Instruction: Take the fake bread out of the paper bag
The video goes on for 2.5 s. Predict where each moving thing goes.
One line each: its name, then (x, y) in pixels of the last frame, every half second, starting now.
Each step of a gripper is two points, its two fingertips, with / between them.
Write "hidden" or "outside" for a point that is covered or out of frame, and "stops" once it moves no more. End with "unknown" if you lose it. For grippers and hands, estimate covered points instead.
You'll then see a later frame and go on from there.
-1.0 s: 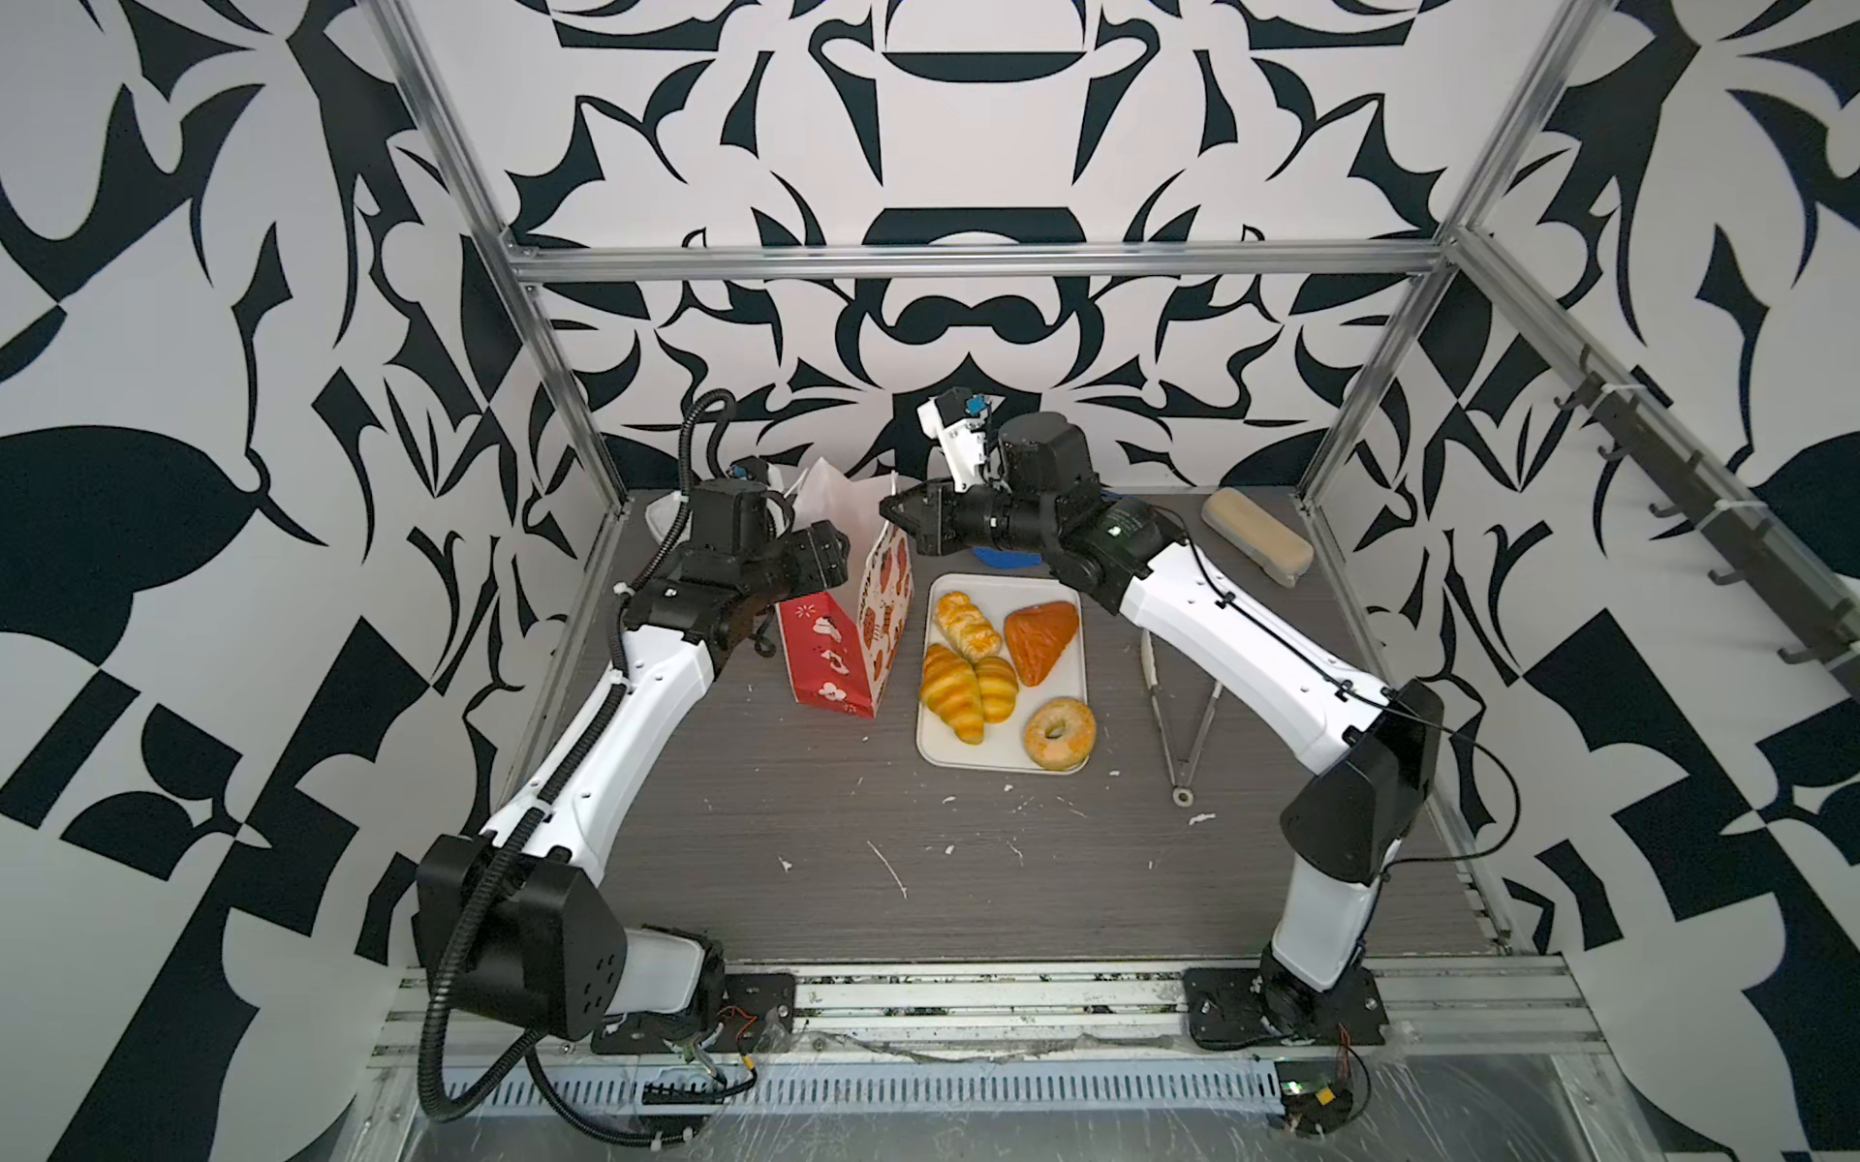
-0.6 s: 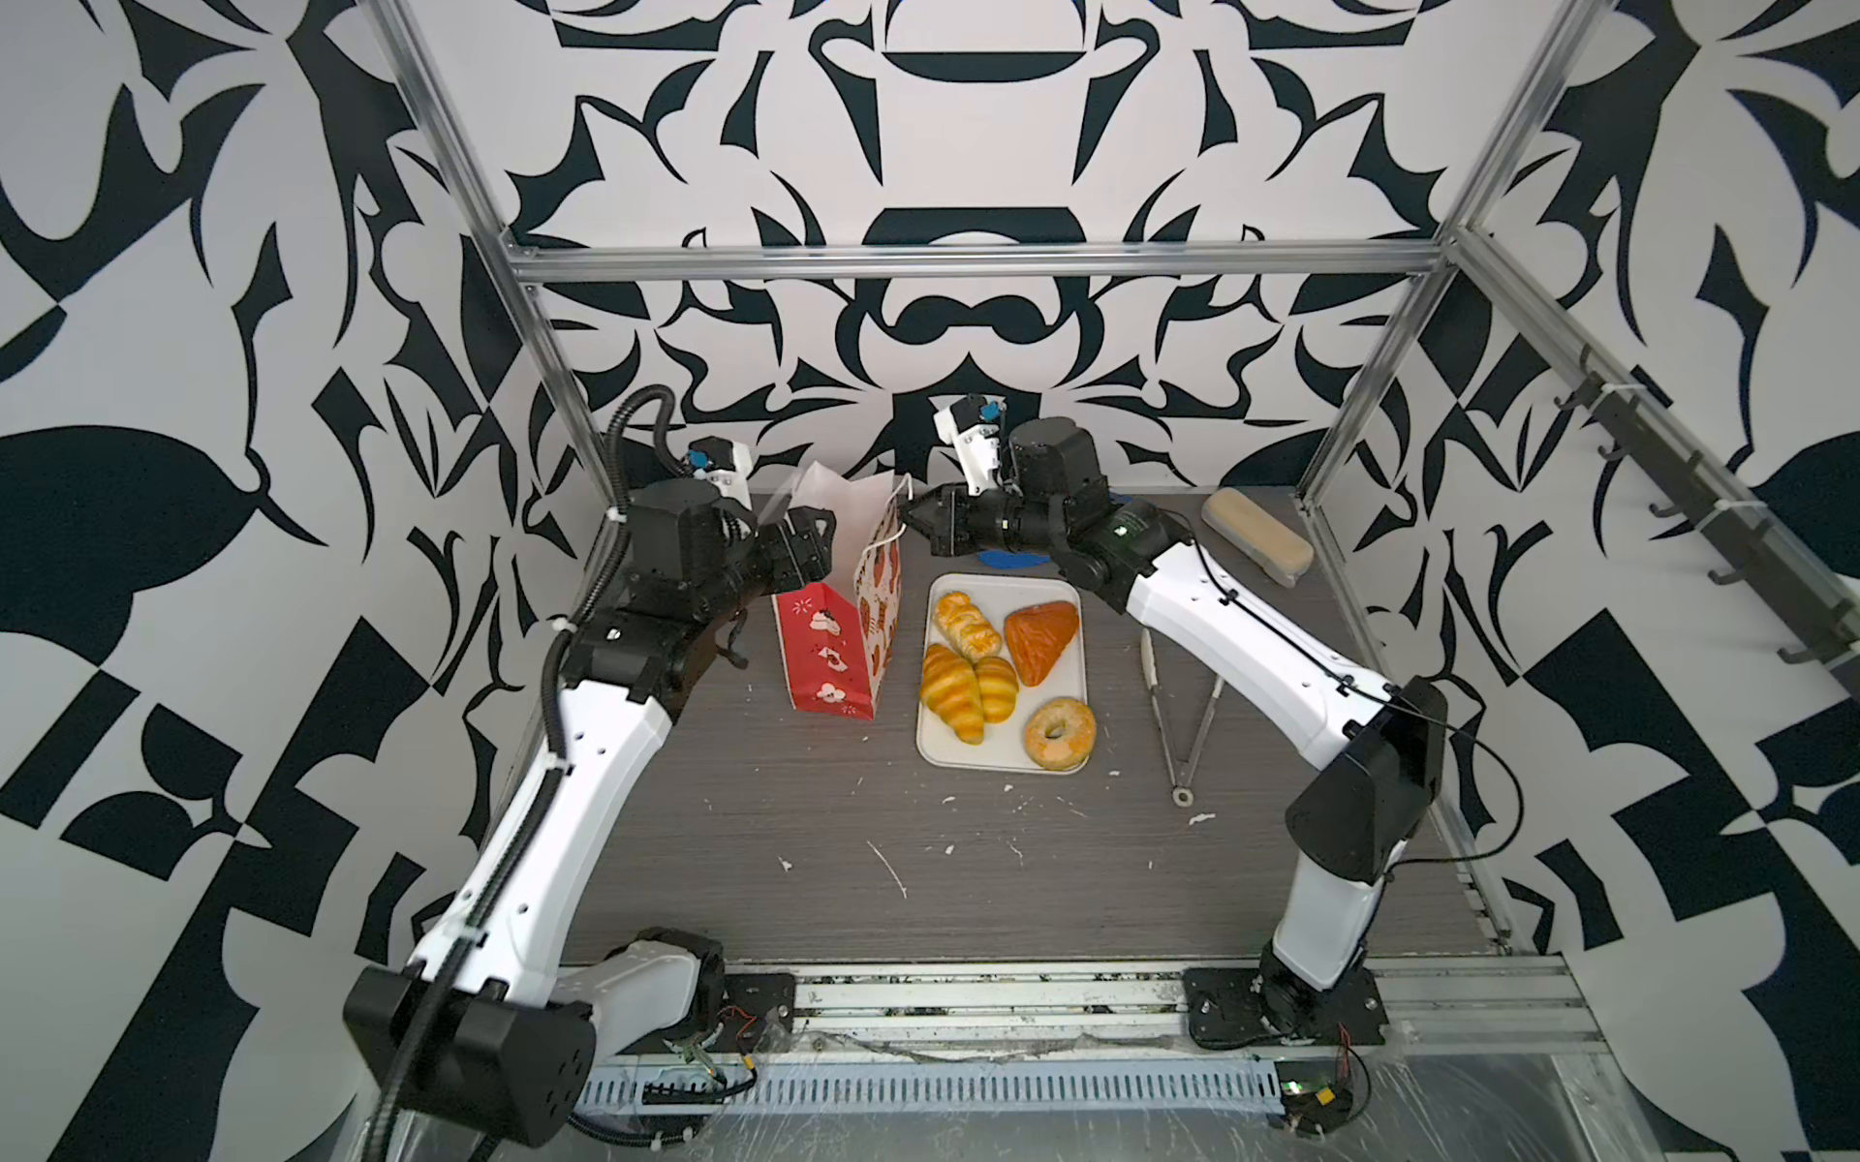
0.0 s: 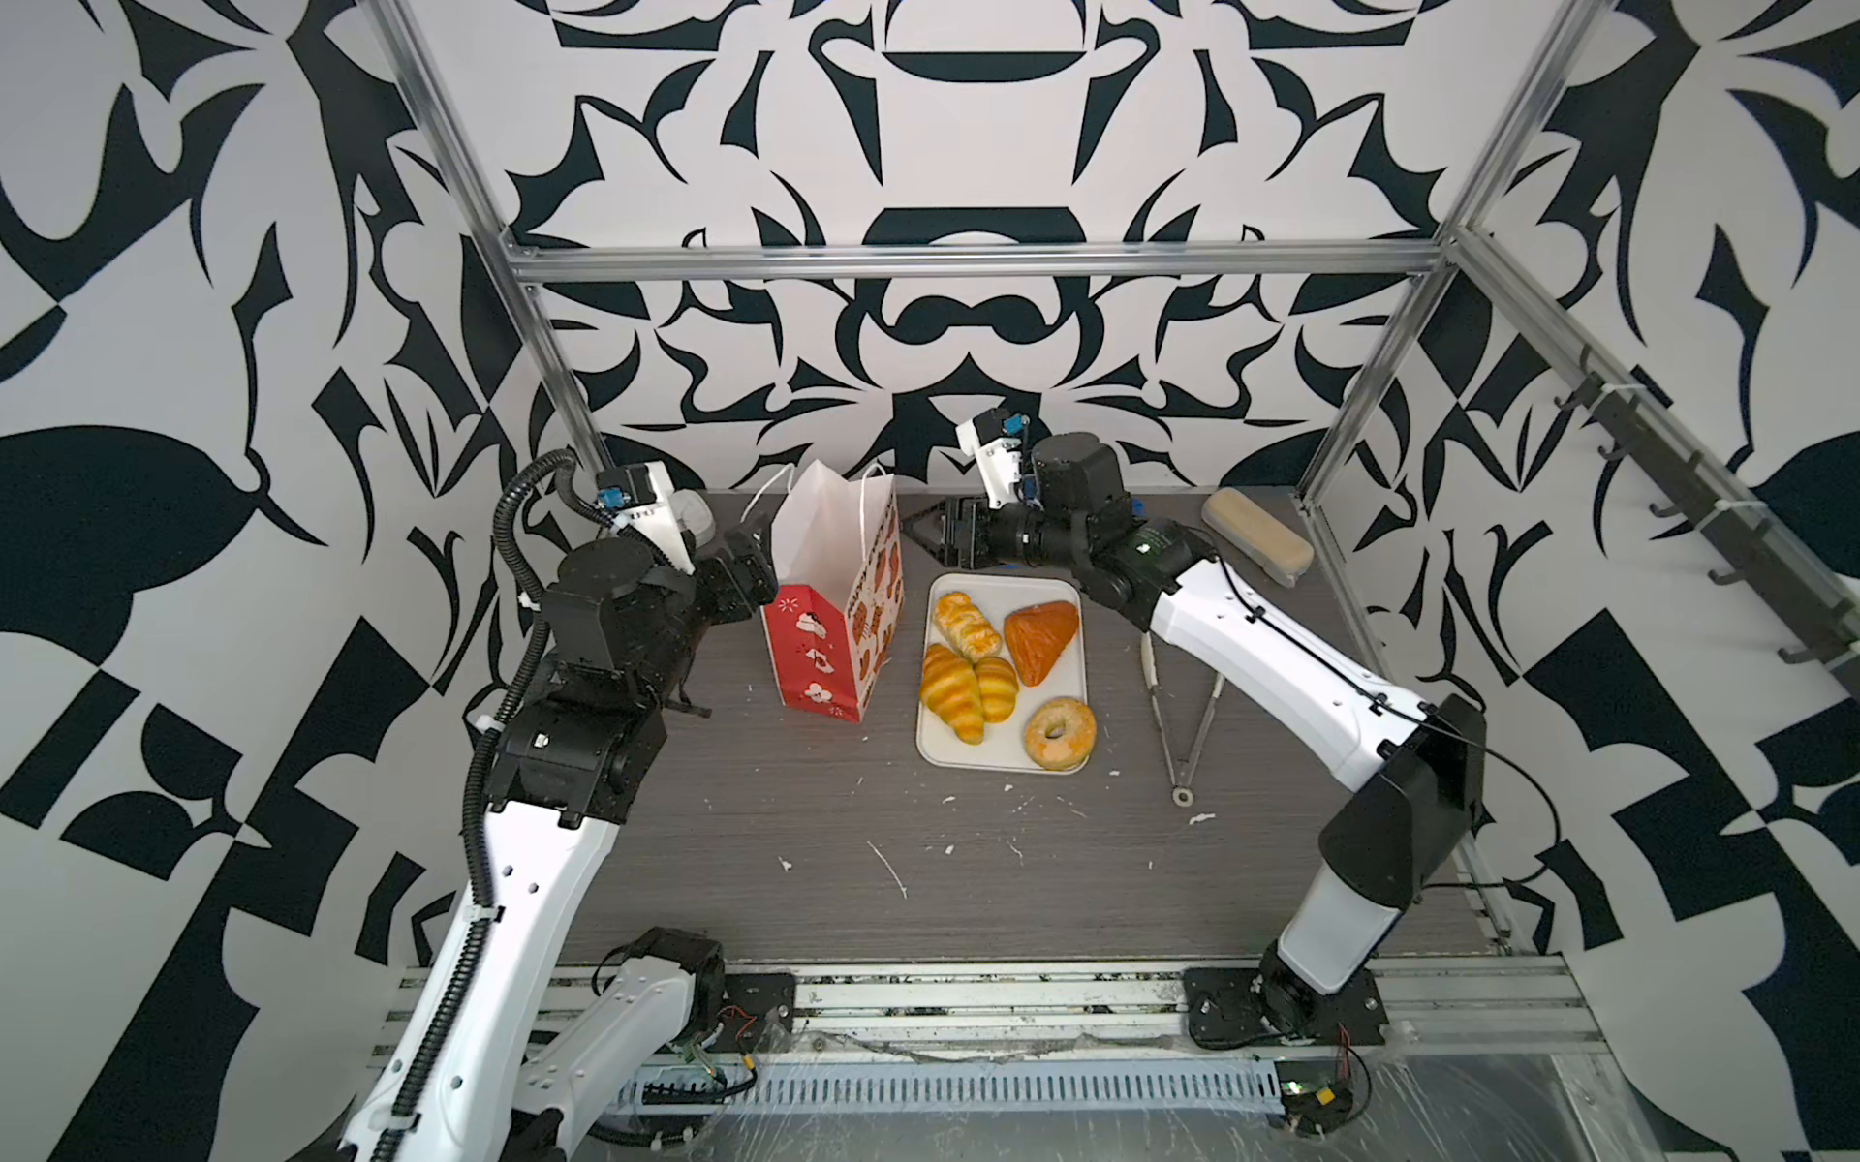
robot's left gripper: (693, 533)/(766, 519) (634, 602)/(709, 578) (657, 656)/(722, 641) (656, 677)/(725, 661) (653, 664)/(726, 645) (653, 664)/(726, 645)
robot's right gripper: (904, 523)/(934, 520) (1018, 552)/(1059, 543) (1149, 638)/(1194, 633) (1187, 652)/(1227, 652) (1205, 667)/(1234, 668) (1202, 668)/(1255, 673)

